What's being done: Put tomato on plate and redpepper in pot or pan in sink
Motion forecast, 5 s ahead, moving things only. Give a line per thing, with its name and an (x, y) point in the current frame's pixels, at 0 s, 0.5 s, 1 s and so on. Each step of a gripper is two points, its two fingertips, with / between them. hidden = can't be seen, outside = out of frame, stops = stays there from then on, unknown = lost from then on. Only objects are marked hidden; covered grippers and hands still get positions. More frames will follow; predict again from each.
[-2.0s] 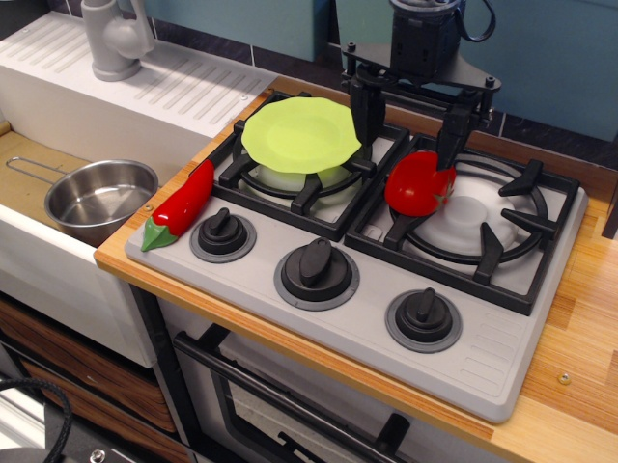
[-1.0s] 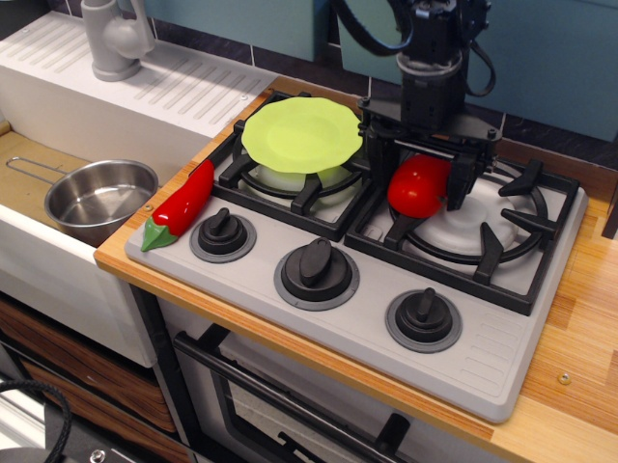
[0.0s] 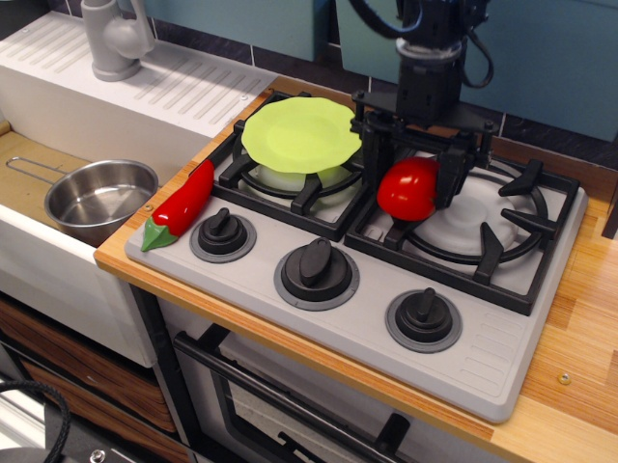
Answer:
red tomato: (411, 188) (401, 145) (384, 100) (332, 88) (310, 102) (308, 129) (310, 137) stops
black robot gripper: (375, 185)/(444, 205) (367, 143)/(436, 165) (353, 97)/(414, 118) (305, 87)/(358, 105) (284, 99)/(335, 117) (274, 113)/(328, 130) (291, 95)/(351, 115) (250, 62)/(307, 83) (231, 59)/(283, 83) (199, 65)/(242, 96) (162, 75)/(203, 107)

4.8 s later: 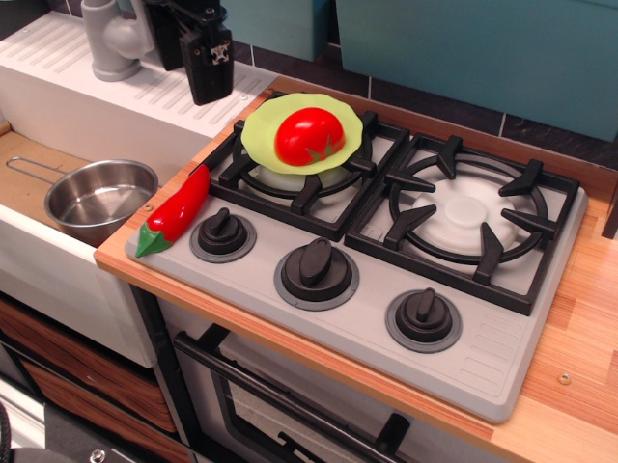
red chili pepper: (175, 212) (175, 212) (175, 212) (175, 212) (175, 212) (173, 212) (168, 213) (160, 212) (147, 204) (124, 177) (99, 136)
black robot gripper: (174, 68)/(210, 101) (144, 87)/(191, 117) (129, 114)/(176, 143) (123, 132)/(169, 162) (126, 151)/(171, 181) (131, 171)/(177, 201) (139, 190)/(185, 218) (144, 198)/(183, 222) (139, 192)/(171, 212) (120, 166)/(151, 185) (97, 129)/(124, 147)

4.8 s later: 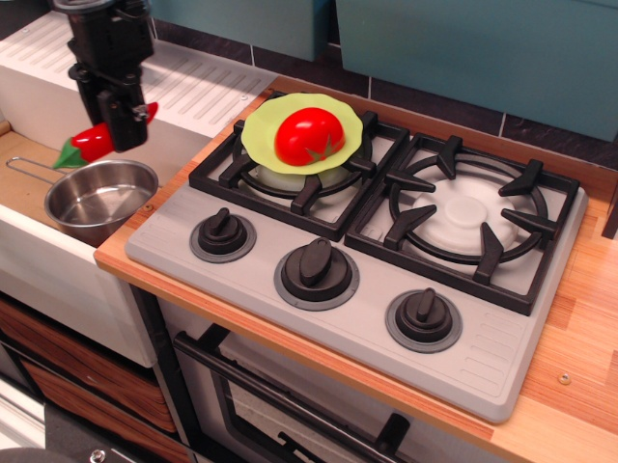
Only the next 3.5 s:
red chili pepper: (104, 138) (92, 134) (87, 139) (96, 161) (101, 185) stops
black robot gripper: (102, 130)/(130, 149) (90, 126)/(114, 144) (86, 130)/(108, 147) (96, 141)/(121, 158) (96, 123)/(129, 141) (78, 87)/(114, 106) (67, 25)/(104, 45) (60, 24)/(98, 44)

